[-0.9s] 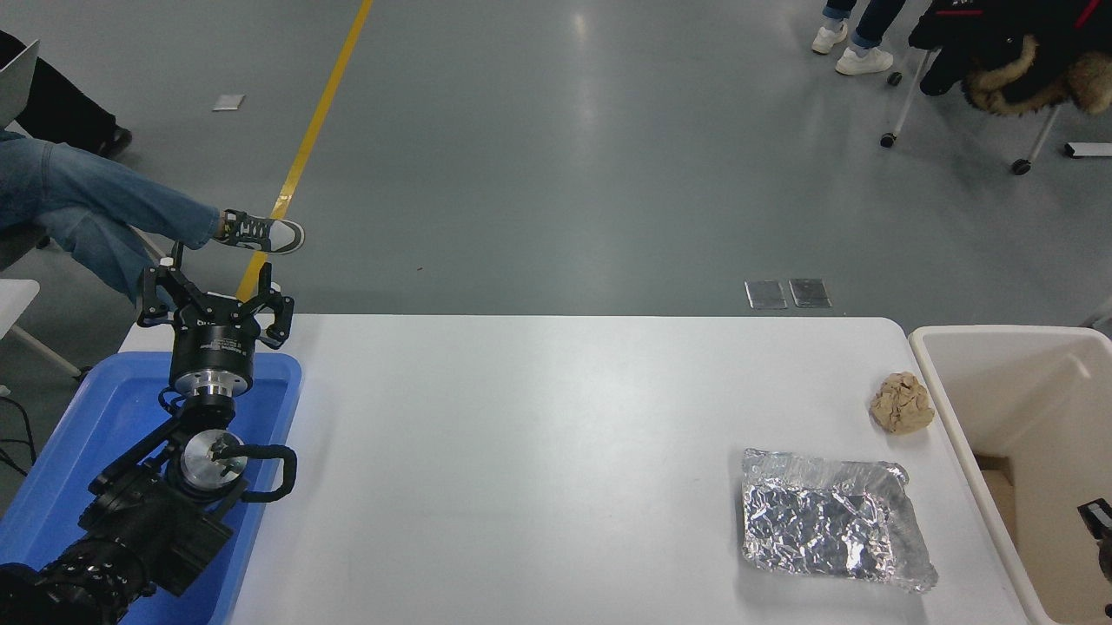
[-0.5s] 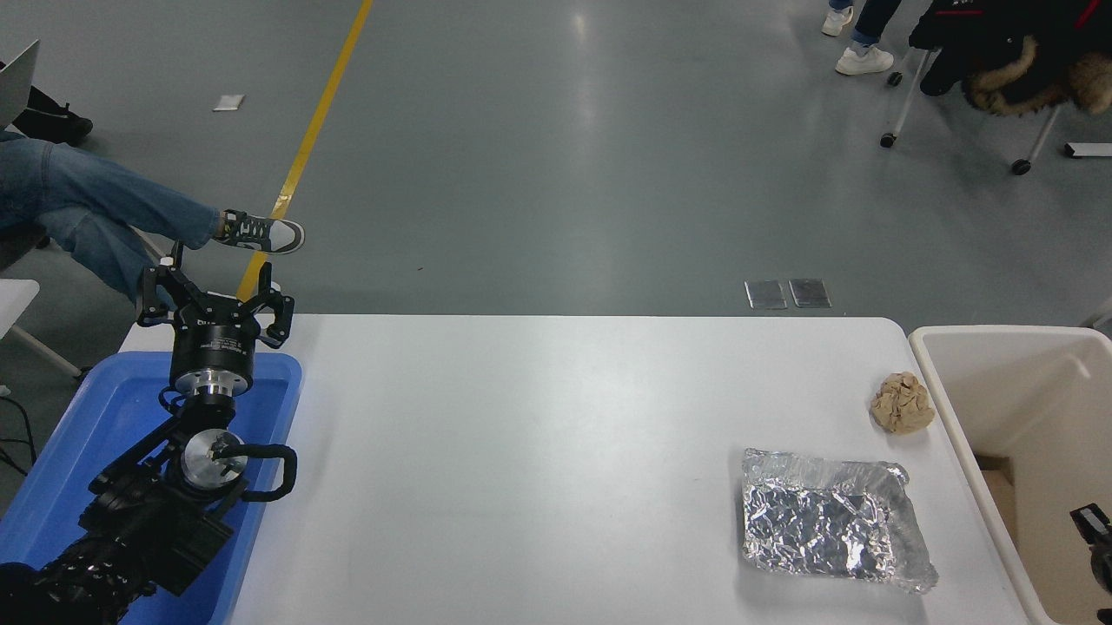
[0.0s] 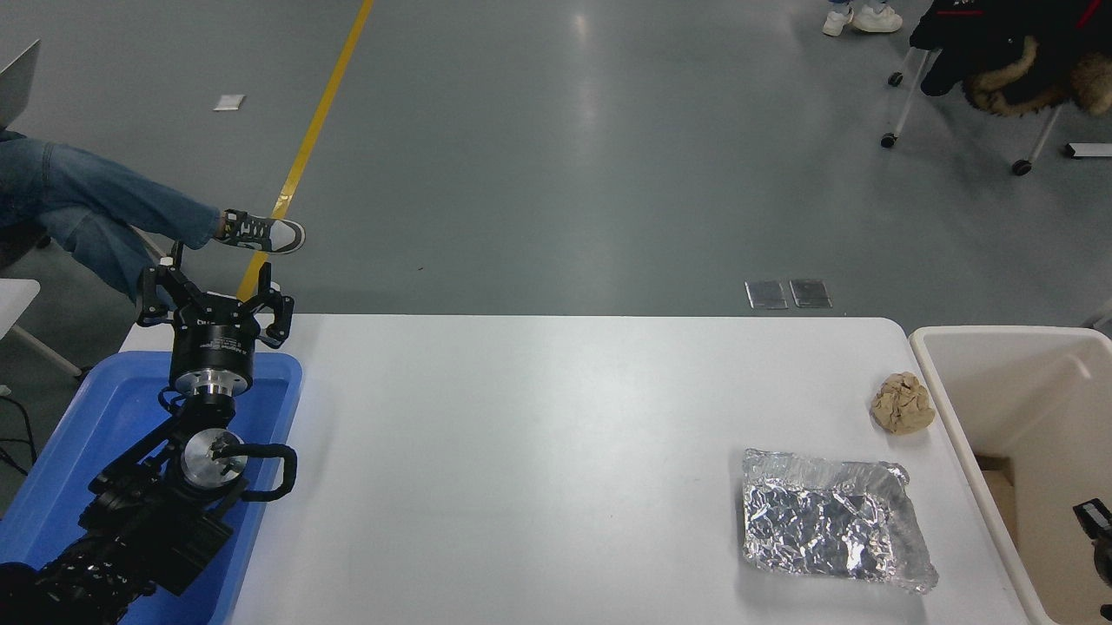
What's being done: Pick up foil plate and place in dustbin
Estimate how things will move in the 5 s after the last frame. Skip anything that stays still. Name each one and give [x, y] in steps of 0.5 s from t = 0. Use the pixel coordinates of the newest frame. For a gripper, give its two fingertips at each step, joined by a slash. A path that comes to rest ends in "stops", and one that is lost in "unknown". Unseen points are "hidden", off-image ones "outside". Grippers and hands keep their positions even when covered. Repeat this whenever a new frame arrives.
silver foil tray: [832, 519] [832, 519] [832, 519] [832, 519] [832, 519] [832, 519] [832, 519] [832, 519] [840, 520] [844, 490] [839, 396]
robot's right gripper: [1108, 546]/[1110, 551] [1109, 476]/outside [1021, 596]/outside [812, 363]/[901, 396] [703, 330]/[803, 349] [792, 356]/[881, 380] [885, 459]/[963, 486] [890, 512]/[959, 535] [929, 537]/[929, 537] [918, 521]/[918, 521] [940, 416]/[940, 416]

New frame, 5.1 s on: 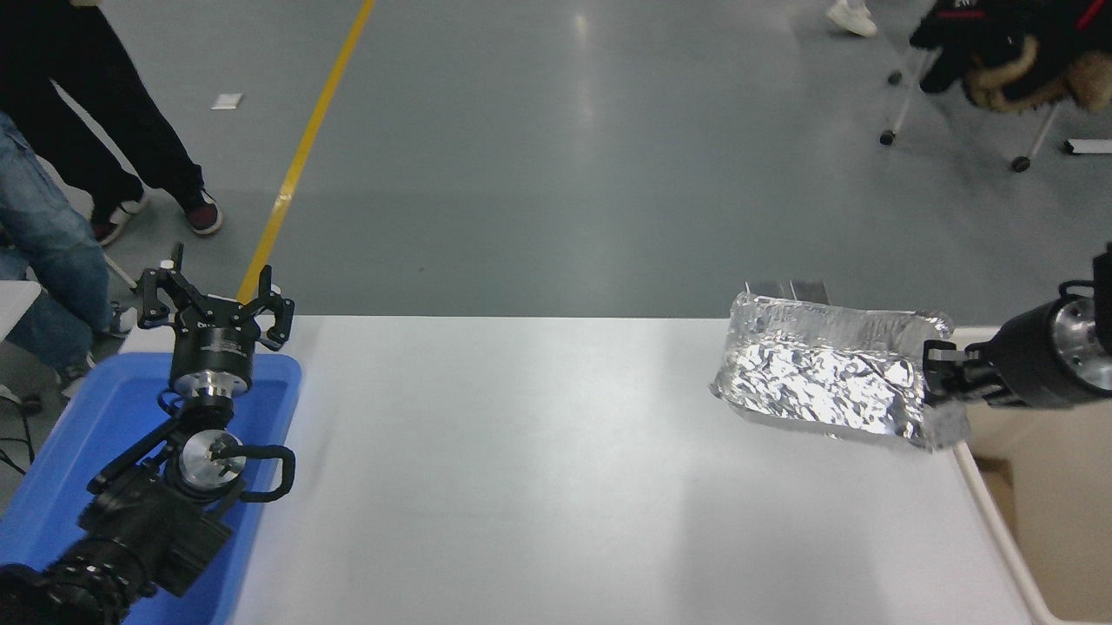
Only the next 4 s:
silver foil tray: [837, 370] [852, 312] [958, 294] [1069, 151] [1086, 444] [1082, 516] hidden hidden hidden
robot's right gripper: [930, 376]/[930, 376] [939, 300]/[939, 300] [1053, 338]/[1053, 338] outside outside outside outside [1087, 466]/outside [948, 361]/[1015, 413]

